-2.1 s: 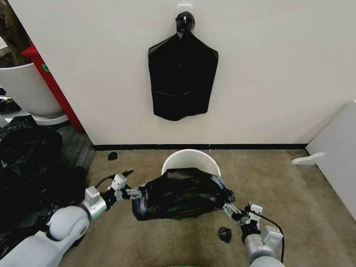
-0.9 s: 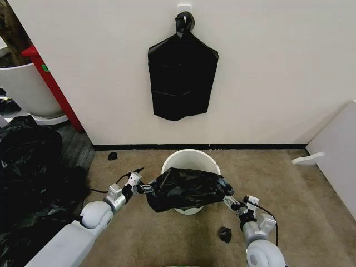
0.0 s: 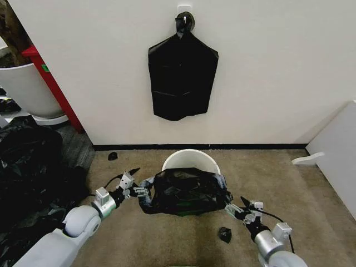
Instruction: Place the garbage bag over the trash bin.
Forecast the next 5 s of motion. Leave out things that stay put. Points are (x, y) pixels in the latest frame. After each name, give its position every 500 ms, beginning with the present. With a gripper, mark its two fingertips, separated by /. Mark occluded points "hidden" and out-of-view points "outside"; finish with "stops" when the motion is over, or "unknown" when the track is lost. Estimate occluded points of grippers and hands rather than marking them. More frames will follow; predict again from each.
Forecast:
robot's left gripper: (139, 169)/(154, 181) (138, 172)/(152, 184) (143, 174)/(157, 188) (132, 154)/(149, 161) (128, 149)/(149, 150) (123, 159)/(145, 159) (117, 156)/(139, 161) (110, 152)/(133, 157) (113, 150)/(135, 155) stops
robot's right gripper: (239, 196)/(223, 195) (238, 200)/(225, 202) (241, 197)/(228, 200) (253, 166)/(238, 167) (271, 134)/(251, 136) (254, 120)/(238, 125) (220, 124)/(207, 131) (199, 144)/(188, 152) (202, 146)/(191, 155) (202, 146)/(192, 154) (199, 150)/(189, 159)

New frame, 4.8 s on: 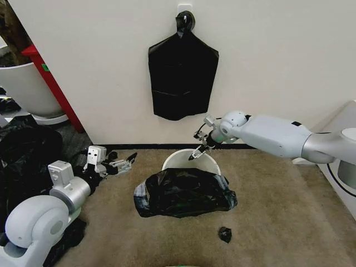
black garbage bag: (185, 194) (184, 193) (182, 191) (174, 179) (175, 167) (178, 158) (185, 158) (180, 170) (176, 178) stops
white trash bin: (191, 181) (190, 181) (189, 180) (186, 174) (192, 165) (200, 166) (204, 170) (199, 180) (194, 187) stops
robot's left gripper: (112, 149)/(134, 153) (112, 149)/(135, 153) (112, 149)/(135, 153) (112, 147)/(135, 151) (93, 135)/(117, 136) (95, 139)/(118, 139) (112, 144)/(135, 146) (118, 146)/(141, 149) stops
robot's right gripper: (200, 149)/(189, 158) (197, 152)/(188, 160) (193, 156)/(189, 159) (194, 156)/(194, 156) (209, 151)/(209, 151) (223, 154)/(223, 154) (228, 168)/(228, 168) (220, 177)/(220, 177) (218, 184)/(217, 184) (221, 183)/(215, 181) (231, 161)/(213, 156)

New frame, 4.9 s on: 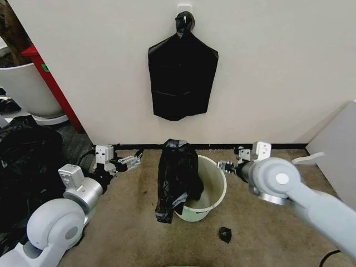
robot's left gripper: (119, 145)/(141, 148) (110, 146)/(133, 149) (108, 145)/(131, 148) (109, 146)/(132, 148) (114, 148)/(137, 151) (139, 158)/(160, 165) (137, 162)/(158, 169) (141, 160)/(161, 165) (149, 163)/(168, 168) (158, 167)/(177, 172) (160, 168)/(178, 173)
robot's right gripper: (234, 169)/(218, 165) (204, 166)/(186, 159) (198, 176)/(181, 171) (191, 176)/(184, 174) (192, 172)/(192, 172) (202, 176)/(202, 176) (181, 172)/(181, 172) (185, 173)/(184, 173) (187, 170)/(187, 170) stops

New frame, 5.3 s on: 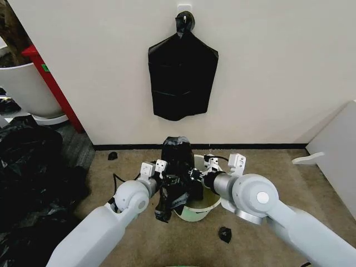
black garbage bag: (179, 177) (178, 173) (176, 171) (176, 159) (180, 144) (187, 145) (188, 150) (189, 152) (191, 149) (191, 146) (189, 145)
white trash bin: (195, 187) (194, 187) (192, 188) (189, 175) (189, 157) (197, 156) (200, 162) (197, 164) (193, 160) (188, 156) (186, 154)
robot's left gripper: (161, 169)/(179, 174) (168, 171)/(177, 173) (170, 176)/(170, 176) (165, 158)/(166, 158) (161, 141)/(161, 141) (165, 137)/(166, 137) (168, 147)/(169, 147) (167, 145)/(168, 145) (160, 142)/(160, 142) (160, 139)/(160, 139) (160, 138)/(161, 138)
robot's right gripper: (187, 170)/(187, 170) (187, 172)/(187, 172) (189, 172)/(189, 172) (194, 161)/(194, 161) (210, 151)/(210, 151) (225, 147)/(225, 147) (228, 145)/(228, 145) (221, 150)/(221, 150) (233, 142)/(233, 142) (241, 149)/(241, 149) (230, 151)/(230, 151)

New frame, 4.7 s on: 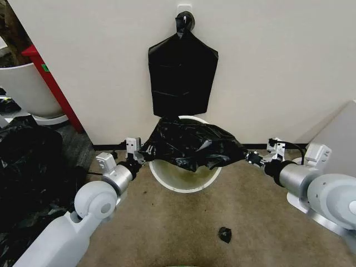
black garbage bag: (191, 145) (189, 145) (189, 144) (186, 134) (186, 126) (189, 120) (190, 120) (191, 120) (188, 127) (184, 133) (182, 131)
white trash bin: (185, 154) (186, 154) (180, 152) (178, 143) (177, 135) (179, 129) (180, 128) (180, 127) (178, 125) (176, 122) (174, 122)
robot's left gripper: (158, 138)/(159, 138) (160, 138)/(160, 138) (153, 139)/(154, 139) (149, 137)/(150, 137) (148, 124)/(149, 124) (149, 118)/(150, 118) (150, 117)/(151, 117) (151, 116)/(151, 116) (148, 116)/(148, 116) (145, 115)/(146, 115) (142, 113)/(142, 113)
robot's right gripper: (240, 150)/(240, 150) (230, 150)/(230, 150) (234, 149)/(226, 146) (243, 142)/(228, 130) (224, 148)/(220, 124) (214, 150)/(209, 126) (214, 144)/(210, 131) (216, 141)/(216, 140) (214, 159)/(213, 159) (205, 182)/(205, 182) (202, 188)/(200, 186)

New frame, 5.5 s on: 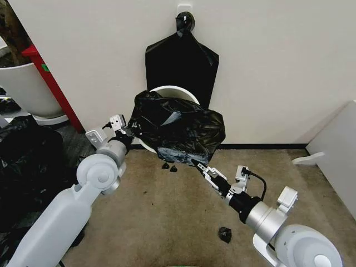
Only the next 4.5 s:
black garbage bag: (177, 127) (179, 127) (180, 127) (183, 129) (185, 131) (185, 136) (184, 140) (183, 137) (181, 135) (176, 139)
white trash bin: (169, 121) (170, 121) (171, 120) (174, 123) (176, 123) (177, 125) (179, 126) (180, 124) (177, 123) (174, 128)
robot's left gripper: (140, 119)/(140, 118) (141, 120)/(142, 120) (144, 119)/(144, 118) (147, 121)/(147, 121) (148, 121)/(148, 121) (149, 123)/(149, 123) (150, 124)/(151, 123) (150, 125)/(151, 125) (149, 127)/(149, 127) (146, 126)/(146, 126)
robot's right gripper: (202, 170)/(195, 161) (200, 167)/(190, 162) (214, 168)/(206, 167) (208, 161)/(202, 161) (204, 160)/(199, 159) (201, 163)/(200, 163) (193, 179)/(193, 179) (208, 170)/(208, 170) (214, 168)/(212, 168) (217, 174)/(204, 181)

